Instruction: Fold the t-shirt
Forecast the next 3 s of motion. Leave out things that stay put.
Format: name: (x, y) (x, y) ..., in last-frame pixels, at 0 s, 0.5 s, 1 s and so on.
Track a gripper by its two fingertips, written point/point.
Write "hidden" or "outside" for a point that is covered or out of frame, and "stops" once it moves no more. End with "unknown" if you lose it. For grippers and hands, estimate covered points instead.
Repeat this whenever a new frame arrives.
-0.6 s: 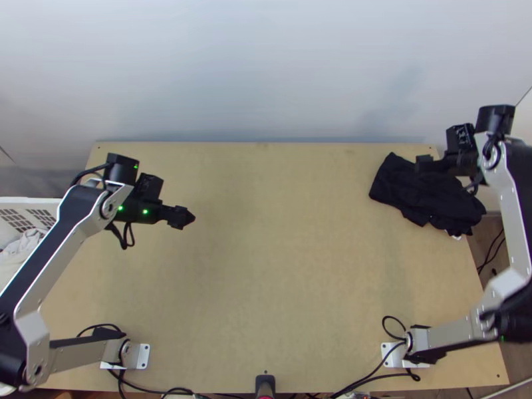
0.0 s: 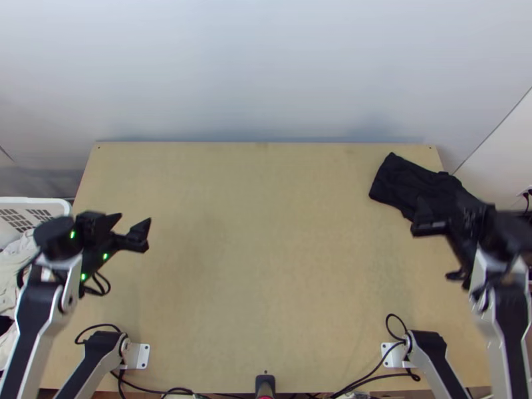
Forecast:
robot's left gripper: (121, 215)/(152, 220) (103, 223)/(136, 226) (100, 231)/(133, 233) (107, 236)/(138, 238) (111, 239)/(142, 241) stops
robot's right gripper: (415, 197)/(455, 192) (420, 219)/(466, 215) (407, 232)/(447, 231) (393, 238)/(430, 235) stops

